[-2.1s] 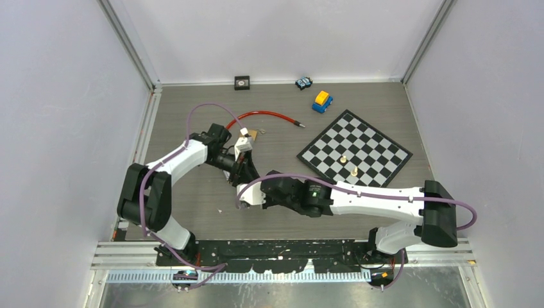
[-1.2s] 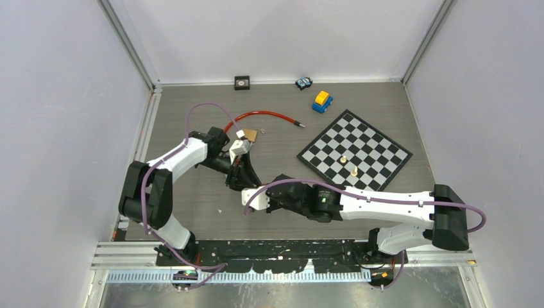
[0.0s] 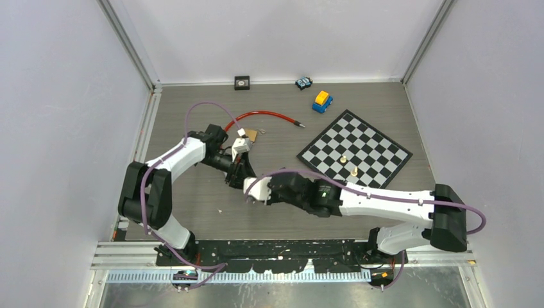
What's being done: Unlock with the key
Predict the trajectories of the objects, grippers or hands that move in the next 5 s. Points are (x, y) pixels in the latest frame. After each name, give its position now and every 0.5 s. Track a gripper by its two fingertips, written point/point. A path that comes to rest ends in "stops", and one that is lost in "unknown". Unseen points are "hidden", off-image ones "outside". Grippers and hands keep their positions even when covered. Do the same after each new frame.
small brass padlock: hidden (248, 194) (246, 201) (249, 202) (245, 204) (238, 201) stops
robot's left gripper: (258, 183)/(257, 189) (247, 184)/(247, 192) (249, 197)/(246, 207) (252, 199)/(247, 209) (249, 200)/(245, 210) (240, 194)/(239, 202) stops
robot's right gripper: (273, 184)/(274, 175) (287, 172)/(292, 164) (281, 175)/(285, 168) (282, 174)/(286, 169) (281, 175)/(285, 170) (268, 188)/(273, 180) (267, 193)/(274, 186) (266, 197)/(271, 191) stops

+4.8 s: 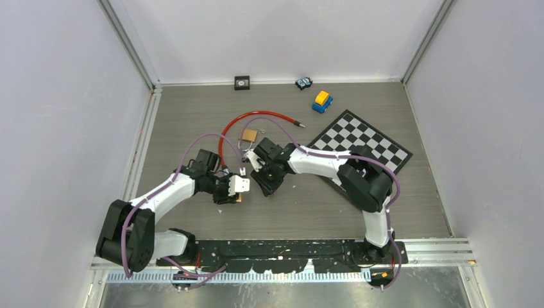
small silver key: hidden (272, 191) (271, 187) (269, 183) hidden hidden hidden (269, 184) (270, 171) (269, 152) (270, 145)
robot's left gripper: (237, 192)/(236, 201) (237, 194)/(236, 202) (238, 192)/(238, 200) (238, 181)/(238, 204) (233, 181)/(232, 206) (232, 185)/(230, 210) (232, 185)/(230, 210) (232, 185)/(230, 210) (238, 175)/(239, 200) (255, 153)/(261, 171) (271, 151)/(273, 153)
robot's right gripper: (266, 195)/(269, 191) (269, 190)/(271, 188) (271, 180)/(272, 179) (270, 180)/(276, 173) (269, 189)/(273, 183) (268, 186)/(271, 180) (268, 185)/(270, 181) (268, 182)/(268, 181) (270, 170)/(270, 170) (271, 147)/(271, 147) (273, 143)/(273, 143)

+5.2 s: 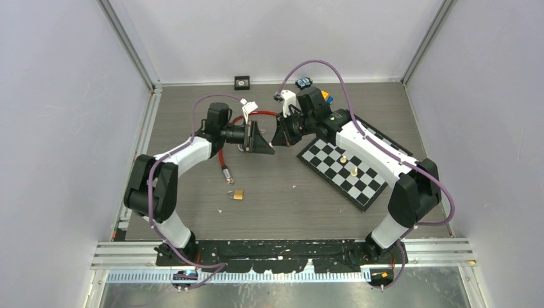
small silver key: (271, 145) (274, 144) (274, 144) (275, 145) (274, 150) (272, 161) (270, 172) hidden hidden hidden hidden
robot's left gripper: (273, 151)/(275, 151) (276, 146)/(276, 146) (276, 147)/(276, 147) (276, 148)/(276, 148) (275, 154)/(275, 154) (269, 166)/(269, 166) (269, 176)/(269, 176) (268, 180)/(268, 181) stops
robot's right gripper: (273, 143)/(273, 143) (274, 142)/(275, 142) (276, 142)/(276, 141) (277, 142)/(277, 142) (278, 148)/(278, 148) (280, 157)/(282, 155) (274, 161)/(279, 155) (271, 169)/(273, 164) (269, 177)/(270, 173) stops

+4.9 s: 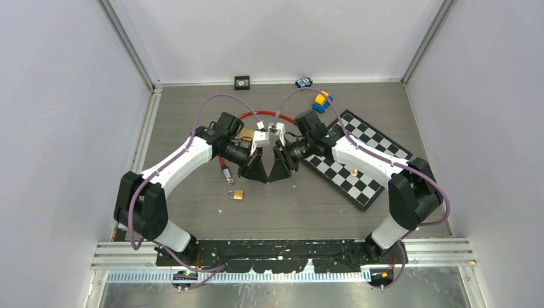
small silver key: hidden hidden hidden (270, 181) (274, 177) (279, 172) (283, 167) (287, 167) (288, 167) stops
robot's left gripper: (268, 181)/(268, 181) (269, 182)/(269, 182) (268, 182)/(268, 183) (268, 183)/(268, 183) (268, 183)/(268, 183) (266, 178)/(267, 185) (248, 164)/(253, 185) (241, 174)/(239, 197) (241, 183)/(238, 201) (239, 191)/(238, 199) (245, 192)/(243, 200)
robot's right gripper: (269, 181)/(271, 176) (268, 178)/(270, 174) (269, 178)/(270, 176) (270, 179)/(270, 177) (270, 178)/(270, 178) (271, 174)/(271, 174) (282, 166)/(282, 166) (287, 163)/(287, 163) (288, 164)/(288, 164) stops

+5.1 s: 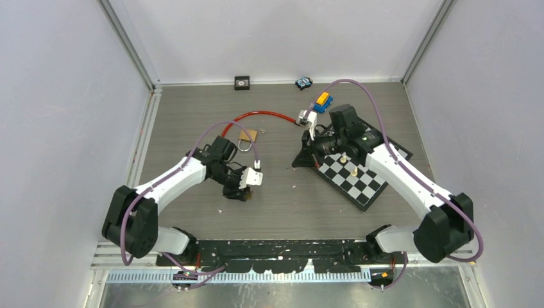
small brass padlock: (246, 195) (260, 191) (262, 191) hidden (258, 194) hidden hidden hidden hidden hidden hidden
small silver key: (294, 168) hidden (272, 189) hidden hidden (271, 167) (267, 163) (265, 162) hidden hidden hidden
robot's left gripper: (248, 191)/(246, 199) (263, 189)/(259, 196) (267, 188)/(262, 195) (269, 188)/(263, 195) (259, 185)/(256, 194) (255, 167)/(255, 176) (256, 163)/(257, 172) stops
robot's right gripper: (293, 164)/(293, 164) (287, 179)/(287, 179) (279, 193)/(279, 193) (275, 192)/(275, 192) (284, 170)/(284, 170) (271, 164)/(271, 164) (268, 159)/(268, 159) stops

